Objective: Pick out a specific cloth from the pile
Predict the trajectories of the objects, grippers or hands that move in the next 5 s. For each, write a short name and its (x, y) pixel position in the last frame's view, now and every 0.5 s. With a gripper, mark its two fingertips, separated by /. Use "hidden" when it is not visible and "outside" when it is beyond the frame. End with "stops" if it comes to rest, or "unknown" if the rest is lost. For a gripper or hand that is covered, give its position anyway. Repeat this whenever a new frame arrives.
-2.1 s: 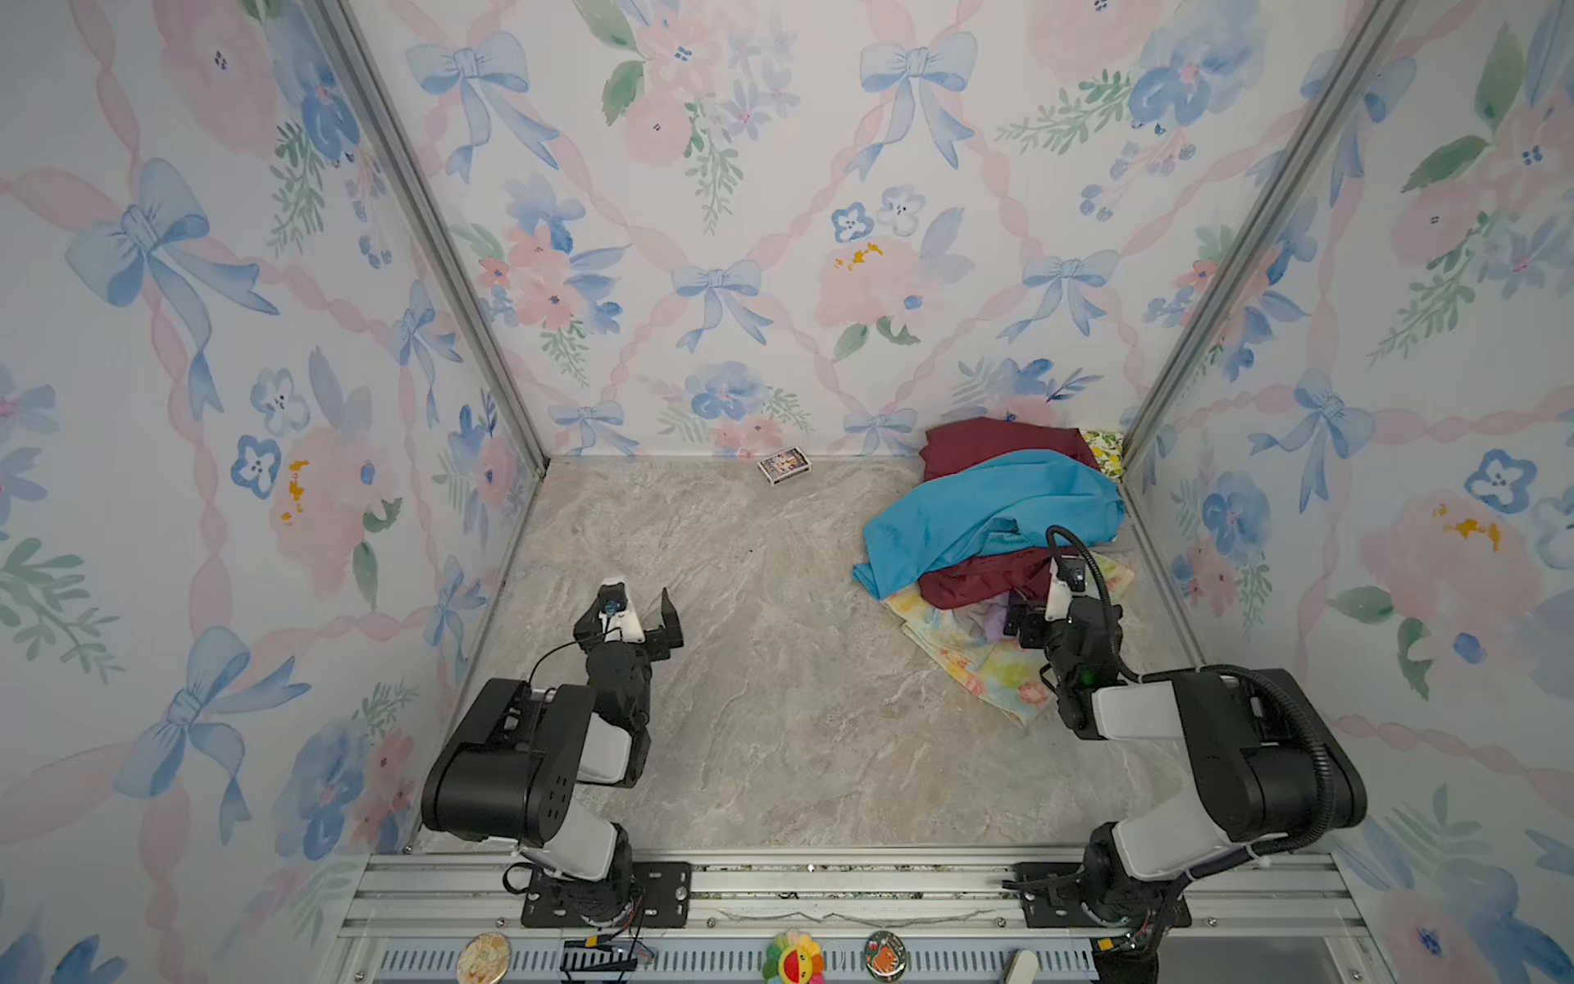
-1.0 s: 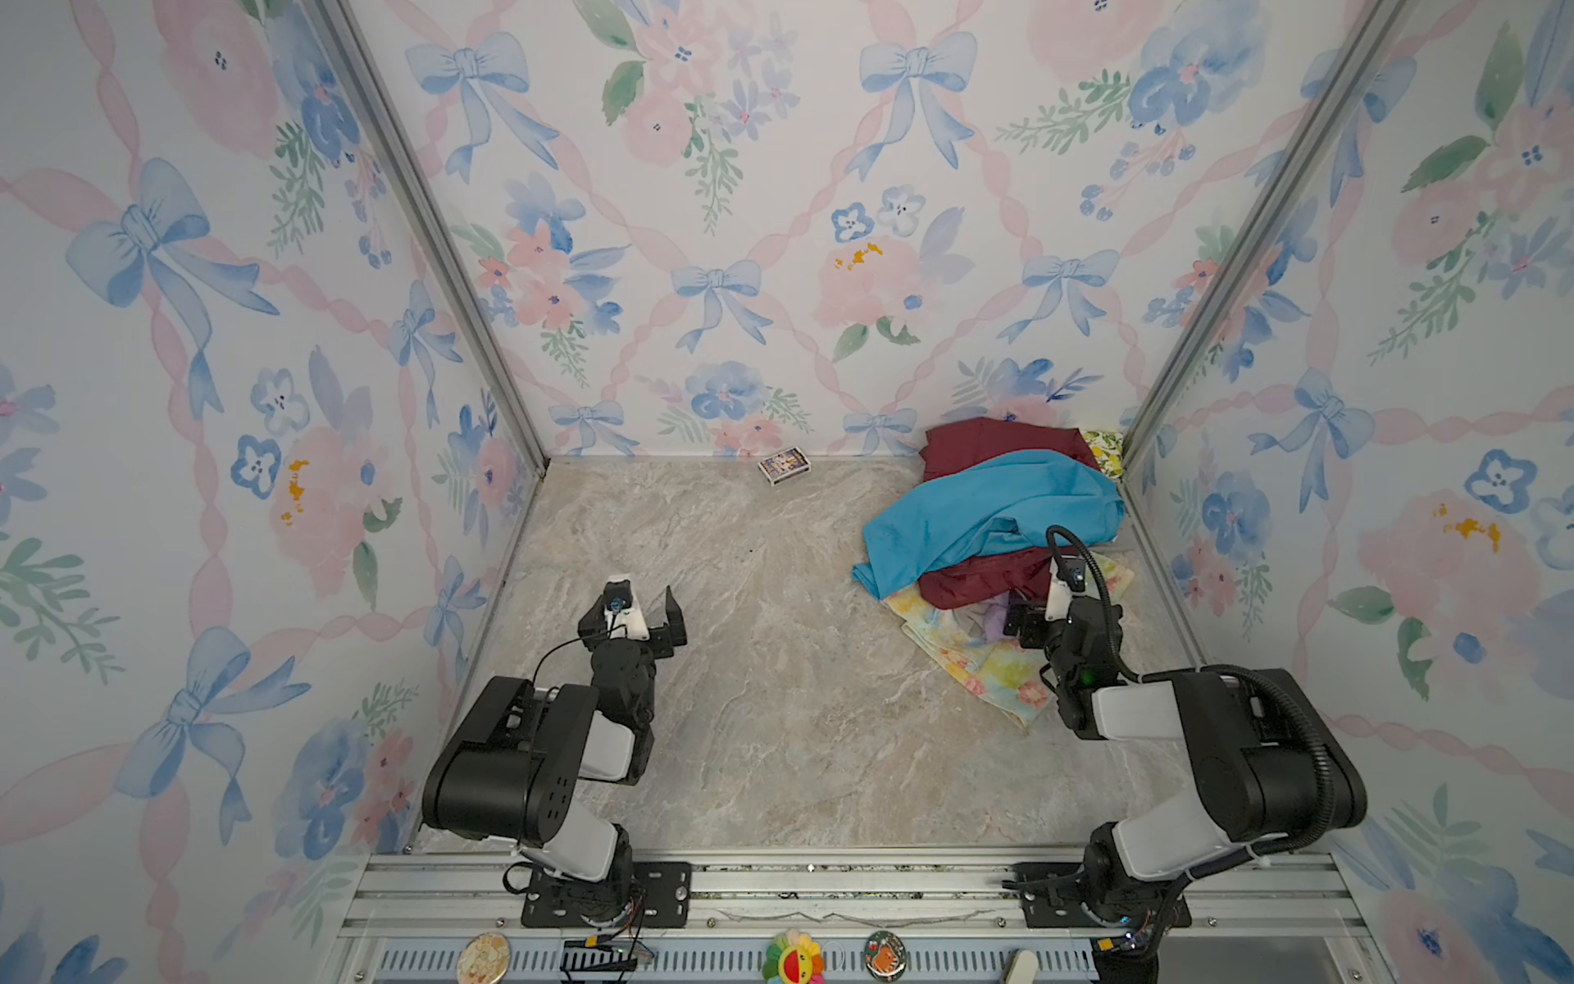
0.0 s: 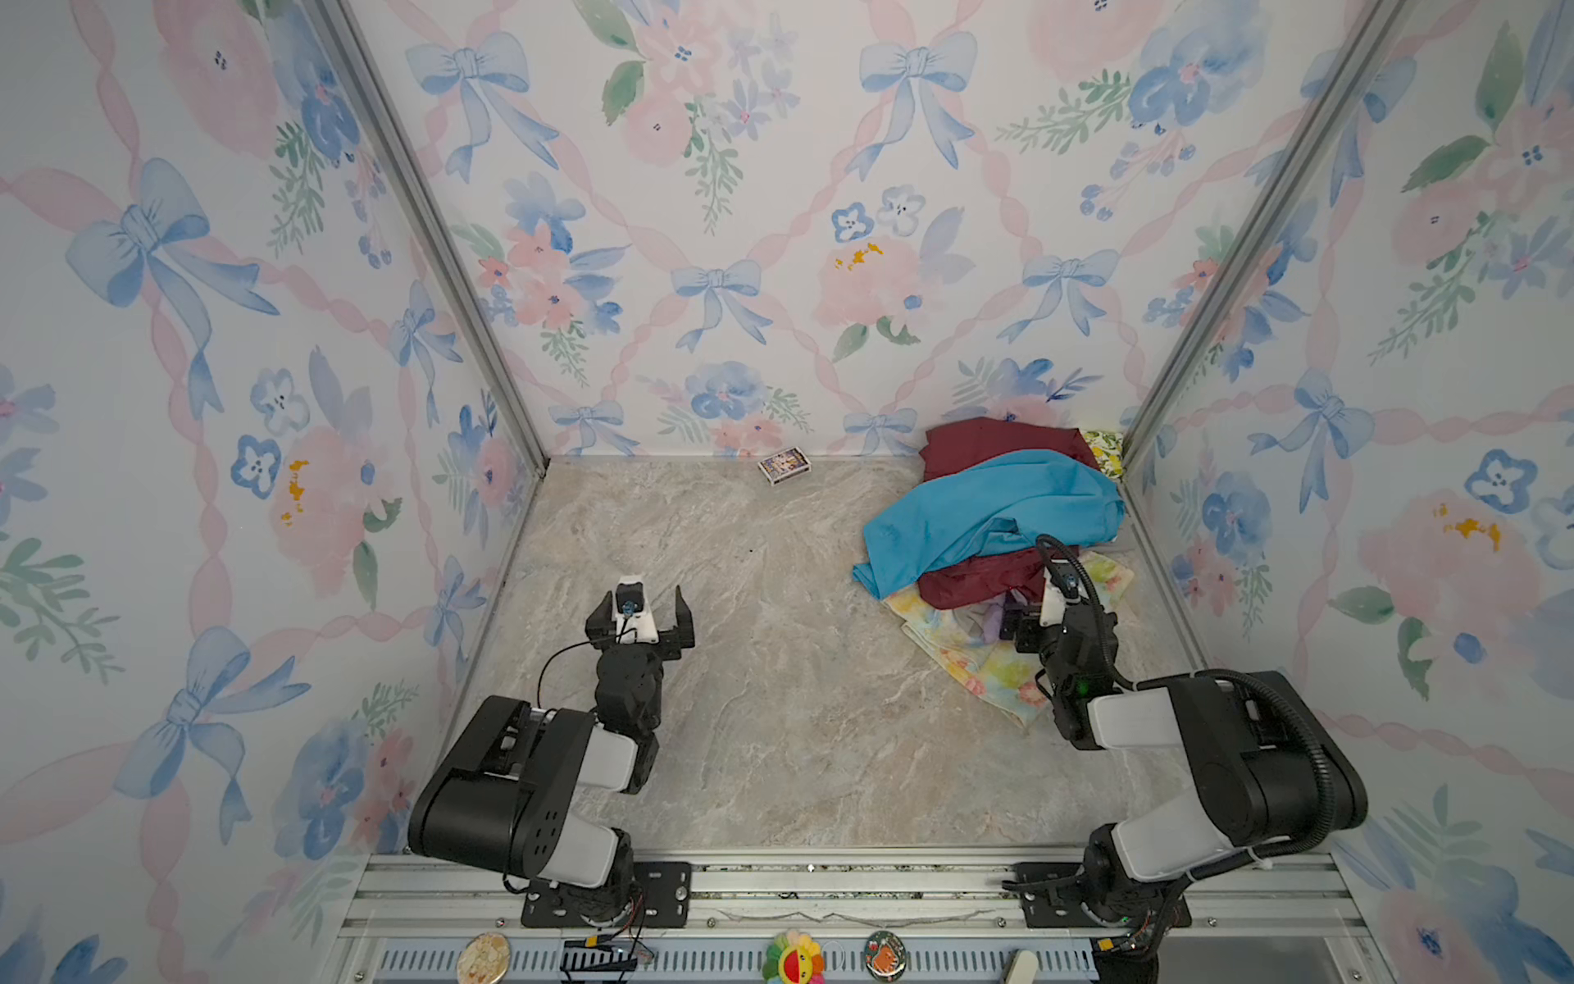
robot's left gripper: (615, 594)/(679, 591) (642, 593)/(708, 593) (690, 545)/(756, 551) (724, 553)/(786, 563) (778, 559)/(837, 580) (806, 568)/(863, 594) (850, 600)/(902, 634) (876, 625)/(921, 664) stops
robot's right gripper: (1007, 594)/(1067, 594) (1003, 612)/(1066, 610) (999, 585)/(1067, 584) (985, 592)/(1055, 586) (971, 590)/(1042, 593) (972, 589)/(1040, 602) (1007, 607)/(1055, 642) (1014, 610)/(1038, 637) (1007, 609)/(1026, 632) (1010, 604)/(1015, 611) (1028, 575)/(1029, 577)

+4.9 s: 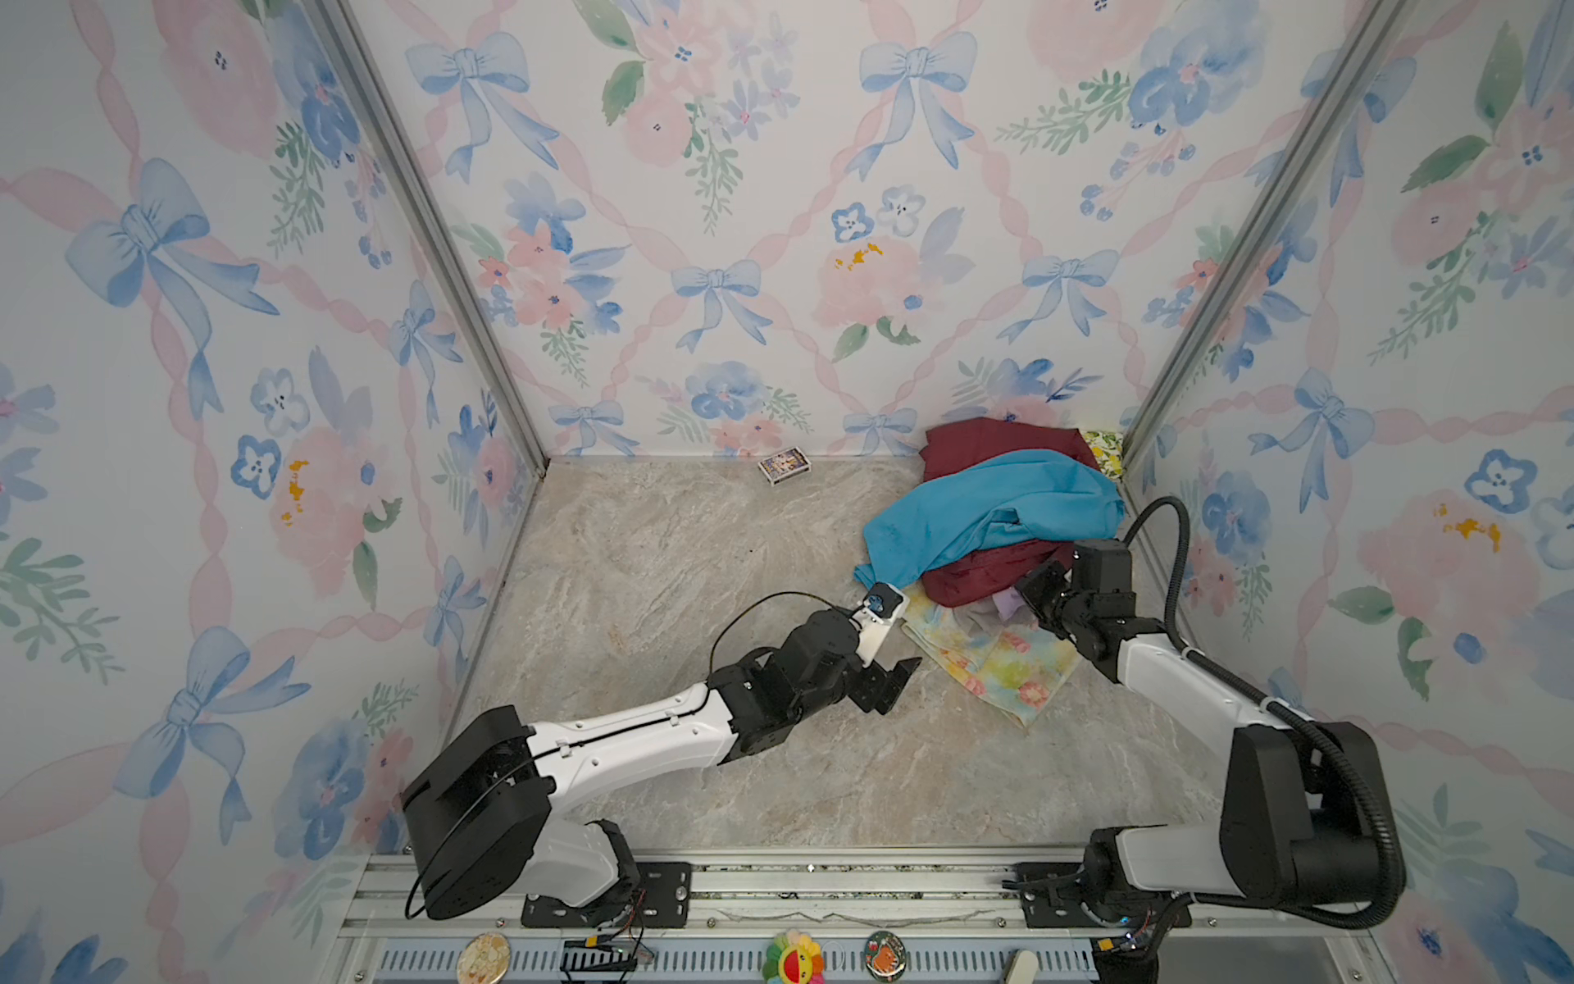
lilac cloth: (1008, 598) (1011, 583) (1012, 565) (1018, 546) (1018, 519) (1028, 534) (984, 522) (986, 502) (957, 539) (962, 546) (959, 563)
pastel floral cloth: (1006, 637) (1008, 642) (1024, 650) (1036, 654) (1040, 652) (1040, 652) (1040, 652) (1043, 664) stops
grey cloth: (989, 617) (996, 615) (1013, 620) (1020, 621) (1019, 616) (1013, 608) (1018, 613) (1018, 627) (1023, 640) stops
robot's left gripper: (873, 621)/(918, 661) (872, 621)/(917, 661) (870, 620)/(916, 660) (870, 621)/(915, 661) (870, 621)/(916, 661) (869, 622)/(914, 661) (868, 622)/(913, 661) (857, 611)/(903, 647) (832, 582)/(888, 614) (885, 530)/(947, 563) (962, 505)/(981, 518)
robot's right gripper: (1026, 580)/(1027, 581) (1038, 558)/(1039, 559) (1049, 523)/(1050, 524) (1063, 472)/(1064, 473) (1063, 431)/(1064, 432) (1061, 400)/(1062, 401) (1043, 391)/(1044, 392) (1035, 358)/(1037, 359) (988, 394)/(990, 395) (981, 428)/(982, 428) (981, 444)/(982, 444)

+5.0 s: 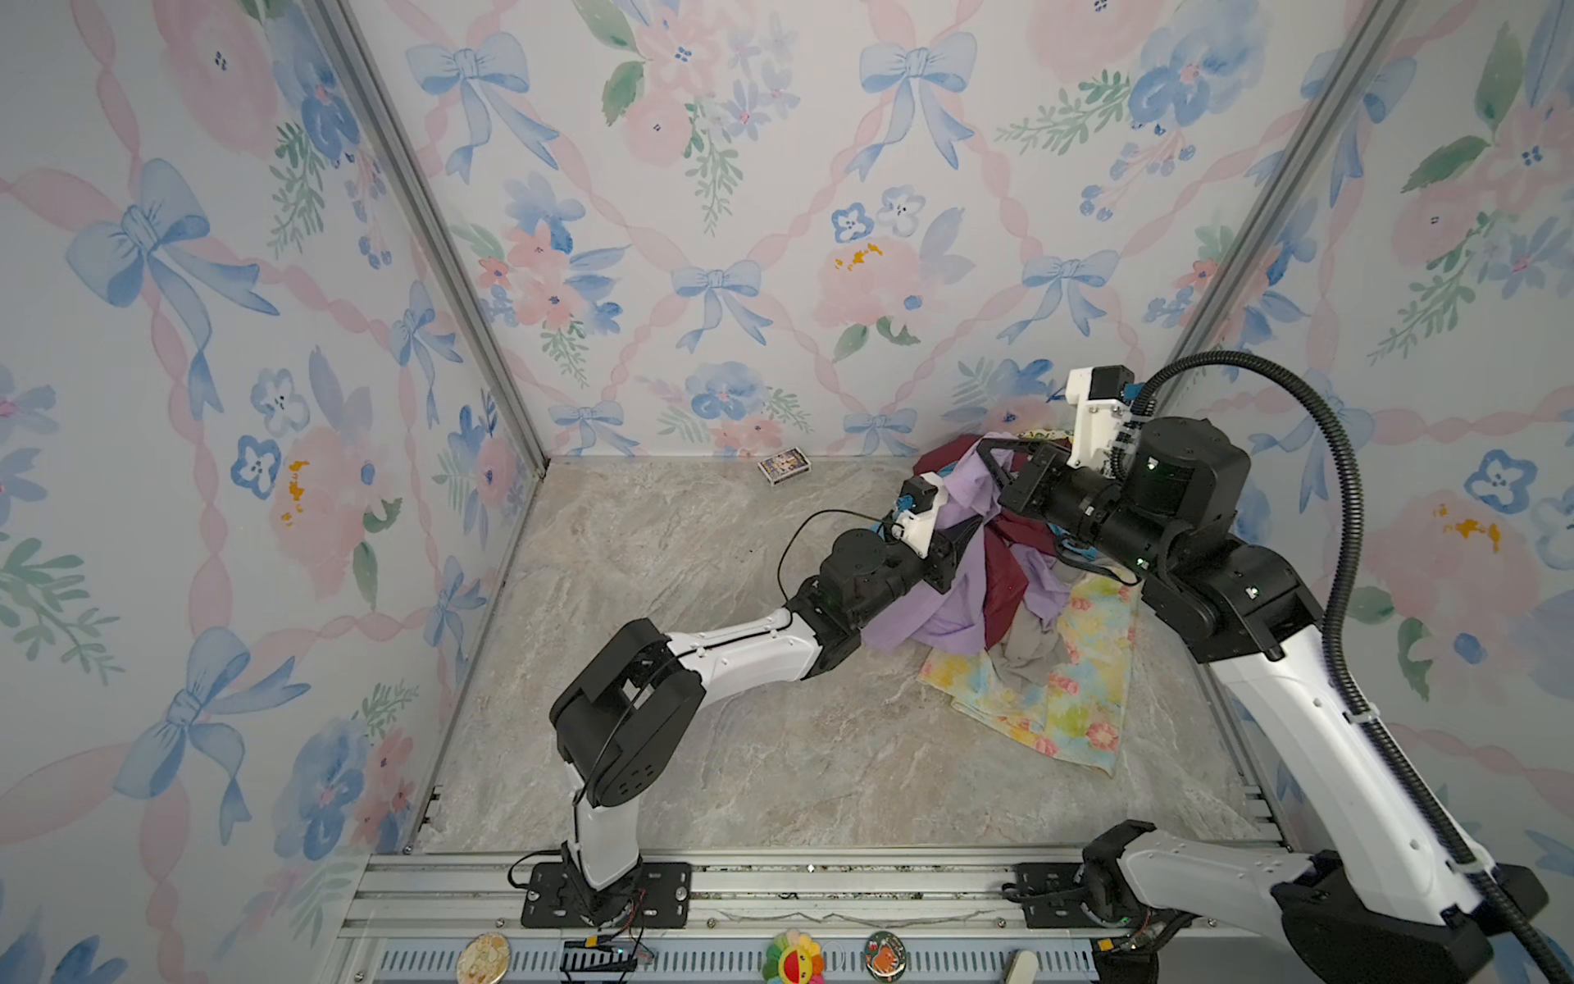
lilac cloth: (959, 563) (963, 535) (959, 526) (984, 487) (1006, 475) (974, 467) (814, 381) (681, 462) (640, 489) (617, 524) (618, 588)
grey cloth: (1023, 642) (1021, 642) (1013, 647) (989, 645) stops
robot's left gripper: (962, 505)/(981, 518) (953, 487)/(956, 489) (954, 463)/(956, 464) (985, 382)/(987, 383) (1019, 339)/(1023, 340) (985, 305)/(988, 306) (806, 247)/(809, 248) (666, 301)/(669, 300) (564, 334)/(568, 333) (565, 405)/(567, 404) (587, 534)/(589, 533)
robot's right gripper: (981, 444)/(982, 444) (999, 463)/(1012, 470) (1010, 496)/(1045, 513) (1027, 538)/(1070, 557) (1042, 553)/(1087, 575) (1046, 553)/(1092, 575) (1042, 555)/(1087, 575) (977, 576)/(1026, 580) (904, 600)/(953, 588) (904, 595)/(953, 581) (905, 615)/(954, 600)

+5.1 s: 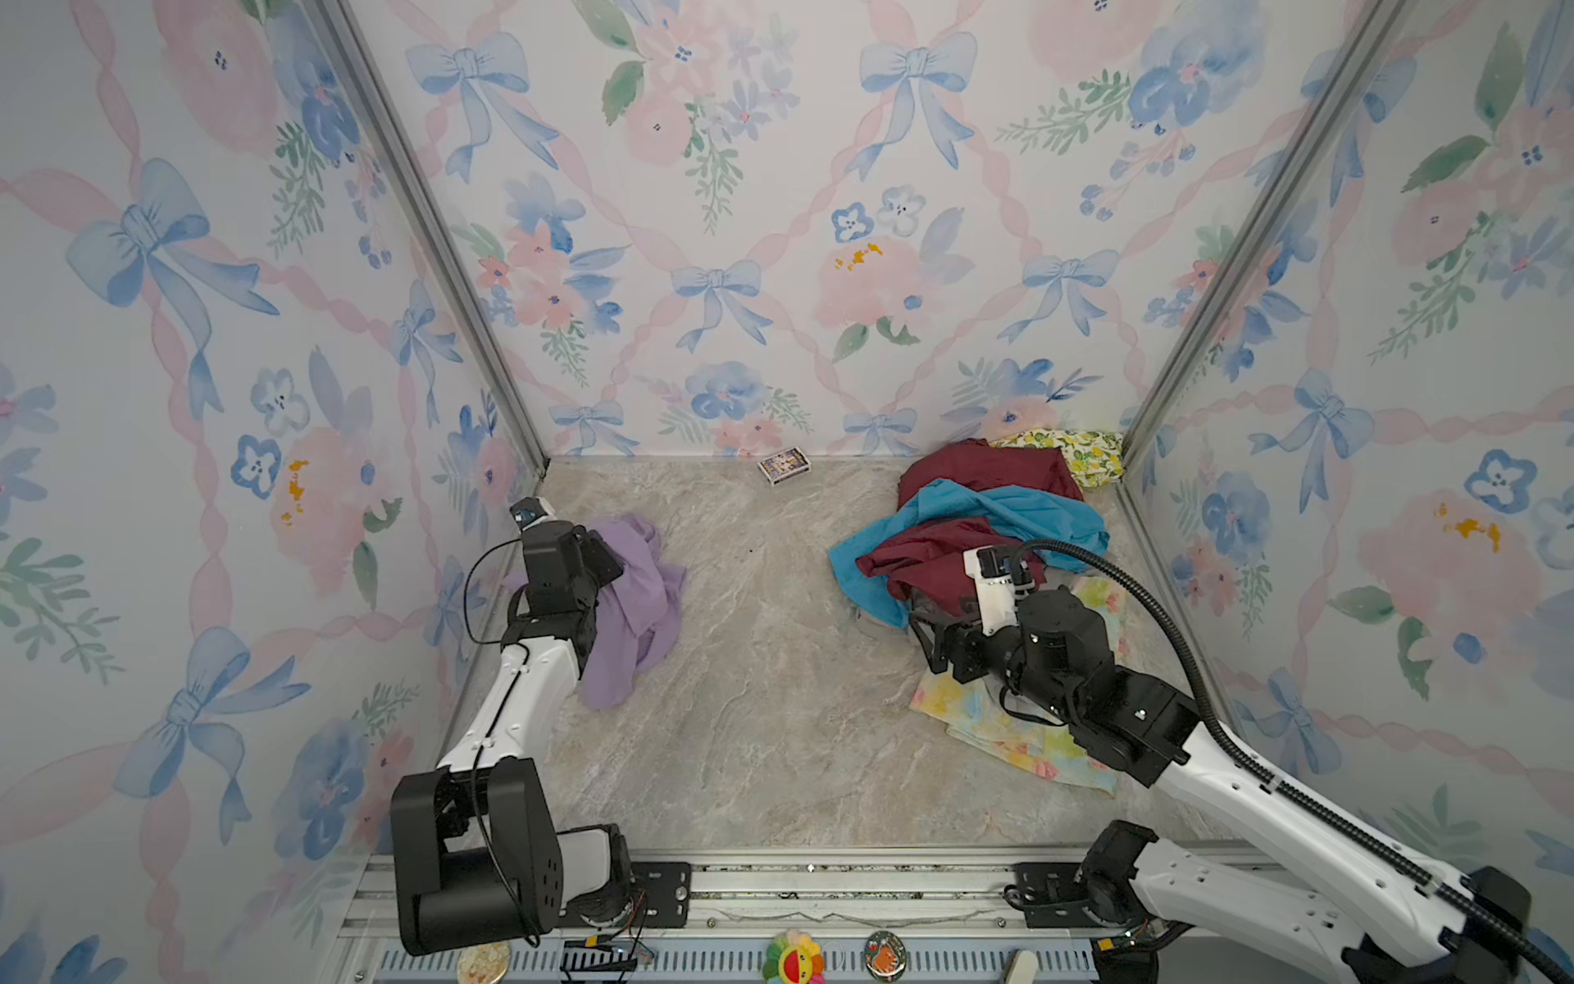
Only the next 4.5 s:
robot's left gripper: (586, 545)/(589, 544) (592, 554)/(594, 552) (596, 575)/(599, 574) (586, 576)/(602, 569) (571, 566)/(609, 549) (559, 547)/(616, 524) (559, 548)/(624, 526) (586, 603)/(648, 588) (620, 601)/(681, 599) (619, 594)/(681, 593)
robot's right gripper: (910, 617)/(958, 602) (913, 620)/(962, 603) (899, 625)/(949, 607) (892, 626)/(942, 607) (903, 620)/(954, 601) (909, 618)/(963, 597) (938, 602)/(1001, 576) (1027, 596)/(1096, 600) (1028, 603)/(1091, 611) (1020, 586)/(1081, 592)

